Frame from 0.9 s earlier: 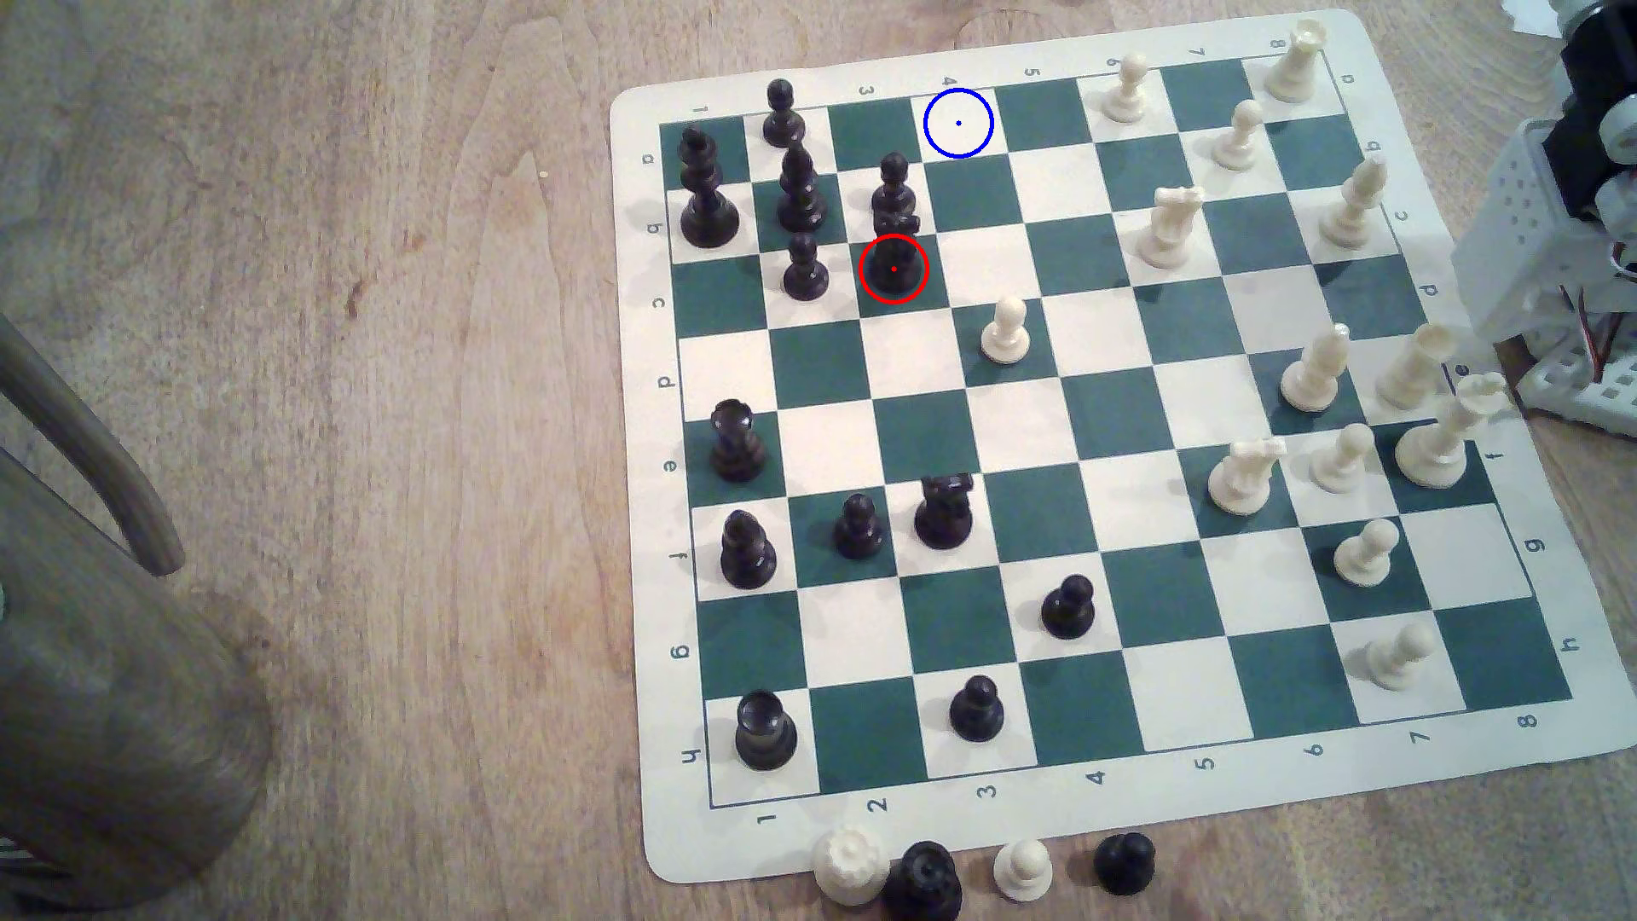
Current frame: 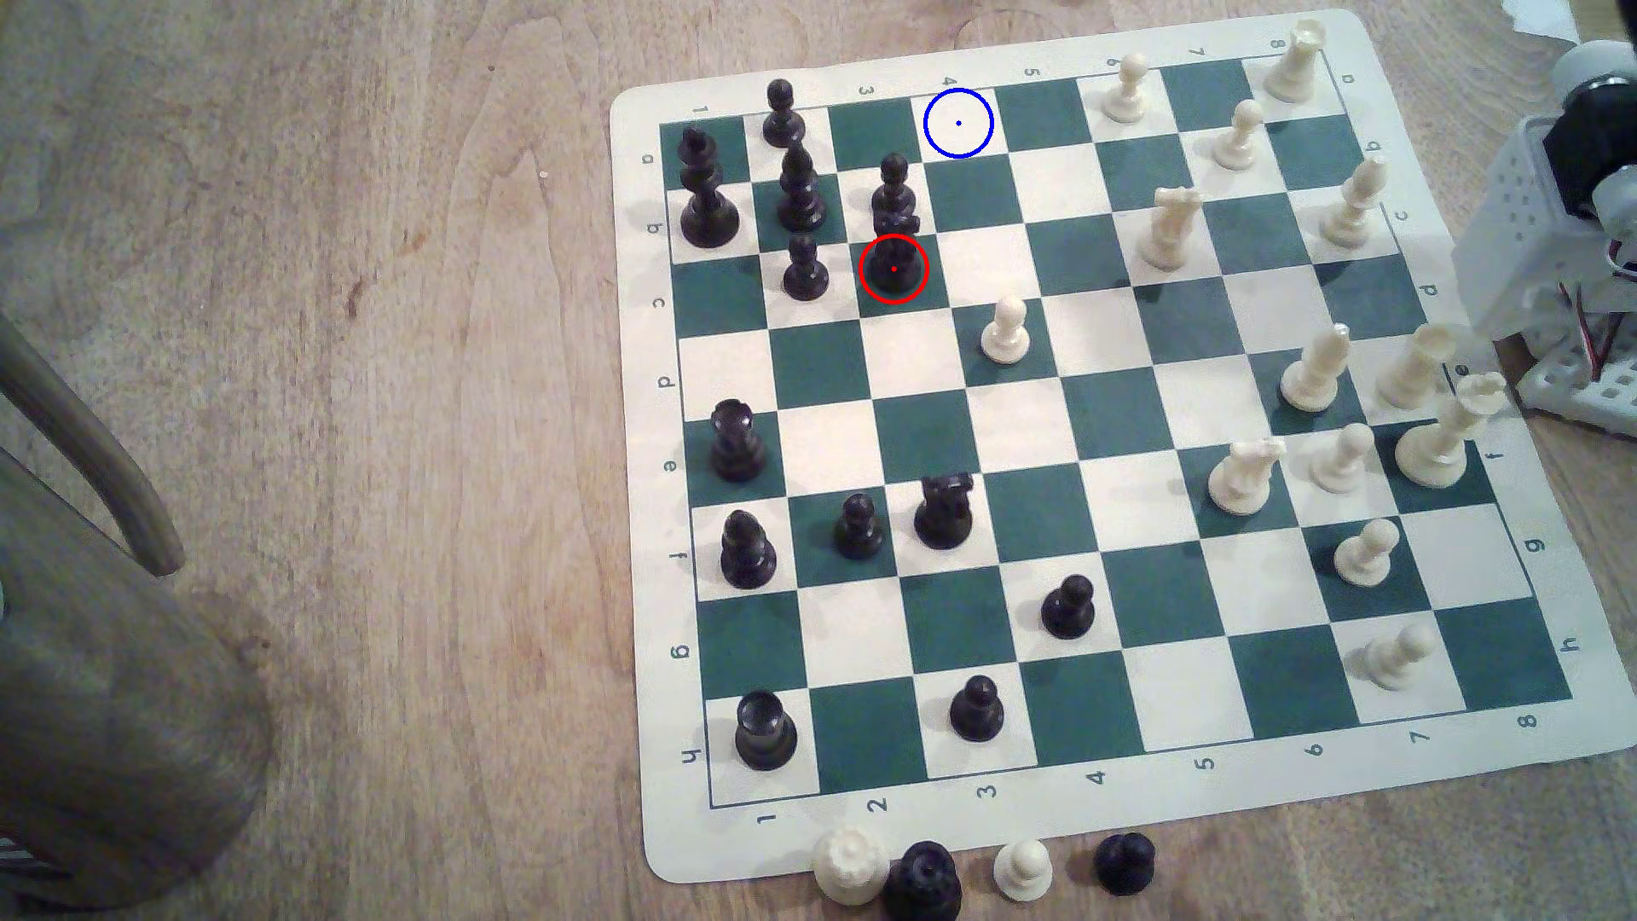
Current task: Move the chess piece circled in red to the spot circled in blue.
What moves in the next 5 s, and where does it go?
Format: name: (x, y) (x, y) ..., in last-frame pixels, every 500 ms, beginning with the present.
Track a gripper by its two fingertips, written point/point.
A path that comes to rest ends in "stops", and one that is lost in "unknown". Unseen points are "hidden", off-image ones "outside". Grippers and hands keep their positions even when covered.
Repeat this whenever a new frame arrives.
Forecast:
gripper: outside outside outside outside (973, 79)/(973, 79) (900, 160)/(892, 194) (889, 182)/(882, 214) (882, 194)/(875, 225) (895, 221)/(887, 253) (891, 239)/(885, 271) (893, 237)/(892, 243)

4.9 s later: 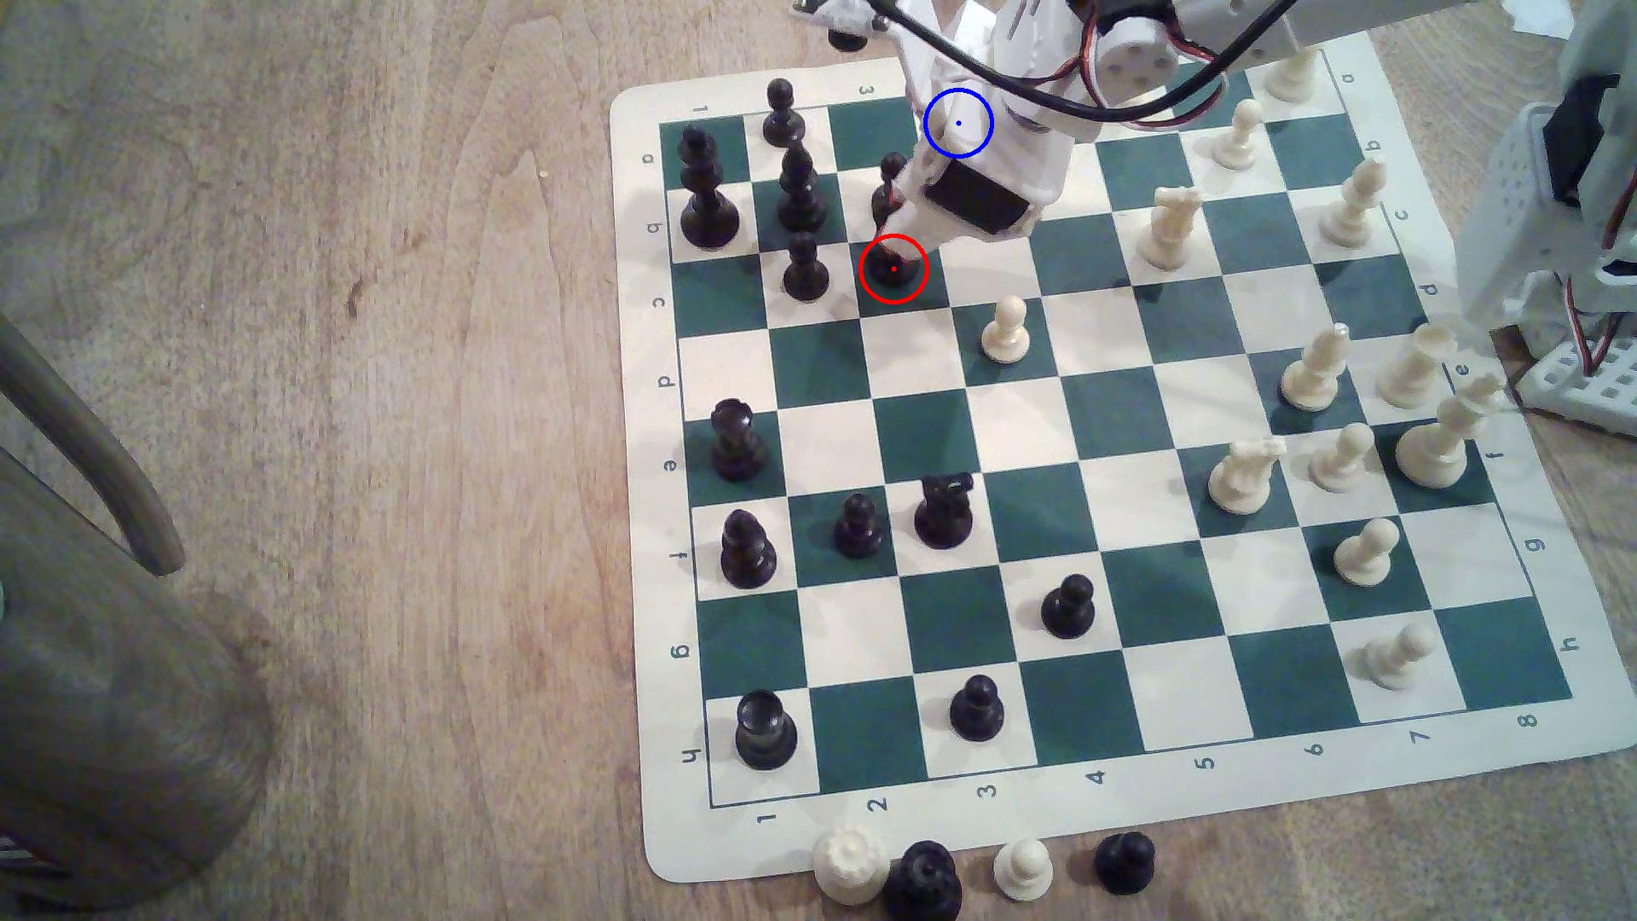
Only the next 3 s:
black chess knight: (893, 251) (910, 195) (931, 102) (955, 64) (955, 89) (953, 100) (952, 105)
gripper: (893, 237)/(891, 246) (893, 231)/(892, 237) (943, 96)/(942, 102) (954, 32)/(950, 37) (948, 78)/(945, 83) (945, 91)/(942, 95) (947, 96)/(929, 126)

